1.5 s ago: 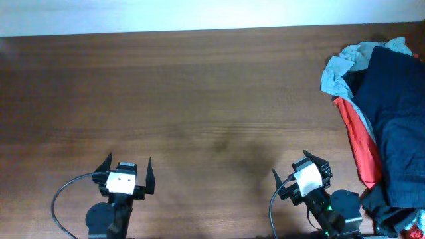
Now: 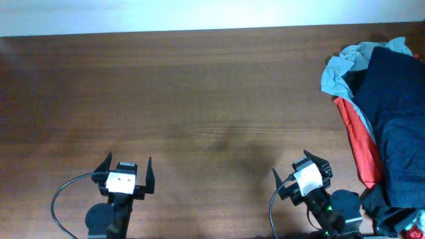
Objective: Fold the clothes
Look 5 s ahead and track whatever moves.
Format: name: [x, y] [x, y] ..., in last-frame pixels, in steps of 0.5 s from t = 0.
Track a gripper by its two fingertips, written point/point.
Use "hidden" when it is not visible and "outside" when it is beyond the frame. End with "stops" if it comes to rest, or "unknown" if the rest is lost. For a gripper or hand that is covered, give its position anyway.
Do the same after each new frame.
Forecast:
navy blue shorts: [400, 125] [400, 125] [400, 125] [400, 125] [400, 125] [400, 125] [400, 125] [399, 125] [401, 122] [388, 113] [317, 104]
robot's left gripper: [113, 154]/[149, 158] [124, 152]/[159, 160] [120, 133]/[157, 141] [125, 99]/[159, 101] [134, 108]/[165, 108] [134, 108]/[165, 108] [134, 108]/[165, 108] [135, 108]/[166, 108] [135, 105]/[166, 105] [135, 105]/[166, 105] [135, 98]/[170, 105]
robot's right gripper: [274, 169]/[304, 152] [268, 168]/[297, 150] [283, 155]/[316, 144] [289, 126]/[323, 129] [377, 137]/[397, 169] [391, 166]/[404, 199] [391, 168]/[403, 199] [388, 172]/[397, 198] [403, 167]/[403, 168] [400, 90]/[400, 91] [325, 62]/[325, 62]

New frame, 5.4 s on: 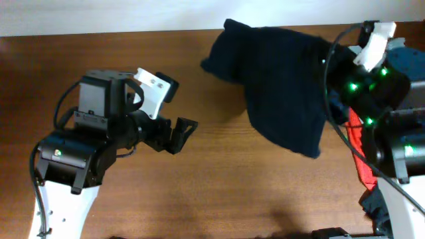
navy blue shorts: [282, 84] [296, 91] [352, 101] [301, 105] [260, 108] [260, 108] [260, 108] [260, 108] [254, 112] [231, 123] [214, 131]
robot's left gripper: [162, 106]/[195, 125] [155, 105]/[189, 123] [132, 98]/[172, 109] [107, 96]/[153, 103] [99, 98]/[147, 104] [158, 106]/[185, 120] [209, 131]/[225, 150] [220, 138]/[231, 154] [215, 146]/[215, 146] [182, 102]/[182, 102] [158, 95]/[159, 95]
robot's right gripper: [315, 43]/[315, 43] [330, 52]/[330, 52] [379, 50]/[380, 50] [258, 63]/[258, 63] [188, 91]/[210, 91] [280, 71]/[308, 82] [319, 80]/[350, 97] [322, 82]/[355, 100] [322, 85]/[356, 103] [321, 92]/[356, 109] [304, 111]/[341, 119]

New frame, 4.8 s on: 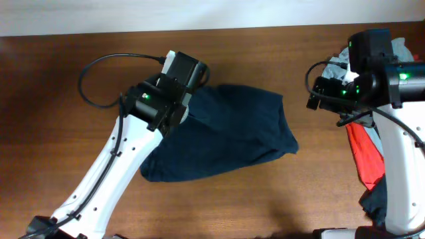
navy blue shorts: [214, 131] [214, 131] [214, 131] [213, 131] [212, 131] [210, 131] [208, 131] [207, 130] [212, 133] [220, 136] [219, 139]
robot's left gripper: [159, 95]/[159, 95] [158, 95]/[158, 95] [158, 95]/[158, 95] [155, 95]/[156, 95] [154, 96]/[155, 96] [154, 95]/[155, 96] [153, 95]/[155, 96] [153, 95]/[155, 96] [151, 95]/[153, 96] [149, 96]/[151, 97] [135, 97]/[138, 97]
robot's right gripper: [312, 102]/[349, 114] [286, 140]/[311, 140] [275, 142]/[298, 143] [268, 137]/[290, 136] [269, 133]/[292, 140] [269, 146]/[290, 154] [260, 148]/[270, 151] [265, 150]/[267, 150] [292, 127]/[292, 127] [318, 122]/[318, 122] [318, 131]/[318, 131]

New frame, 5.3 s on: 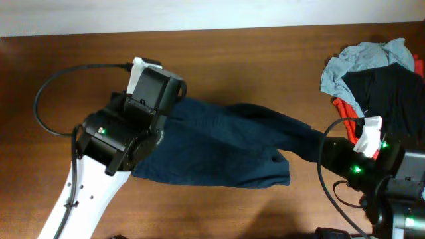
navy blue shorts: [216, 141] [210, 124] [217, 117] [220, 116] [220, 116] [220, 116] [220, 116] [220, 116] [225, 114] [231, 112] [235, 111]
robot's left gripper: [131, 97]/[136, 98] [151, 57]/[155, 58] [159, 42]/[177, 46] [142, 50]/[173, 58] [117, 73]/[157, 77] [138, 118]/[170, 120] [144, 132]/[174, 133] [147, 135]/[176, 135] stops
robot's right gripper: [320, 138]/[320, 138] [315, 99]/[315, 99] [299, 68]/[302, 70] [302, 71]/[309, 77] [317, 119]/[330, 127] [294, 134]/[307, 140] [271, 134]/[282, 138] [270, 137]/[282, 141] [268, 139]/[276, 141] [291, 130]/[292, 130] [305, 113]/[321, 116]

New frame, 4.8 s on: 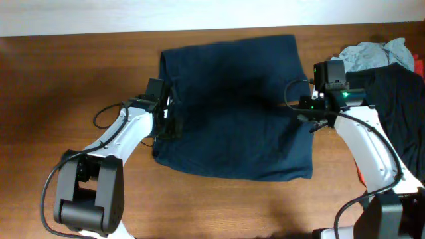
navy blue shorts: [235, 111] [235, 111] [235, 111] [235, 111] [232, 113] [224, 116] [221, 117] [214, 118] [203, 120] stops
robot's left gripper: [147, 133]/[177, 134] [147, 135]/[176, 135] [157, 122]/[179, 124] [178, 124]/[190, 127] [181, 130]/[181, 130] [164, 123]/[164, 123] [164, 123]/[164, 123] [150, 128]/[150, 128] [139, 126]/[139, 126] stops
robot's right gripper: [311, 113]/[311, 113] [305, 122]/[324, 126] [294, 137]/[311, 141] [290, 146]/[304, 150] [289, 158]/[297, 161] [289, 158]/[297, 161] [284, 168]/[285, 168] [285, 172]/[285, 172] [290, 148]/[290, 148] [284, 144]/[285, 145] [268, 135]/[269, 135]

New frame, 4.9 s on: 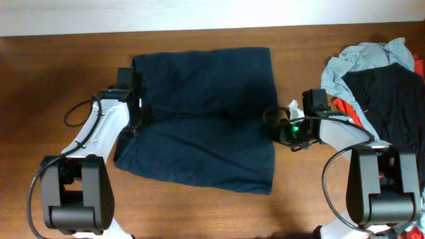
navy blue shorts: [201, 120] [200, 120] [200, 120] [200, 120] [200, 120] [200, 120] [197, 119] [194, 118] [190, 116] [189, 116] [192, 117]
robot's left gripper: [138, 125]/[138, 125] [138, 125]/[138, 125] [138, 125]/[138, 125] [138, 124]/[138, 124] [138, 124]/[138, 124] [138, 124]/[138, 124] [140, 123]/[140, 123] [130, 116]/[130, 116] [120, 121]/[122, 121] [120, 128]/[126, 126] [119, 113]/[126, 111]
robot's right gripper: [274, 139]/[275, 139] [258, 131]/[258, 131] [257, 134]/[257, 134] [271, 161]/[271, 162] [252, 150]/[252, 150] [263, 147]/[263, 147] [261, 147]/[261, 147] [263, 148]/[263, 148] [266, 149]/[266, 149] [263, 146]/[268, 148] [271, 129]/[287, 132]

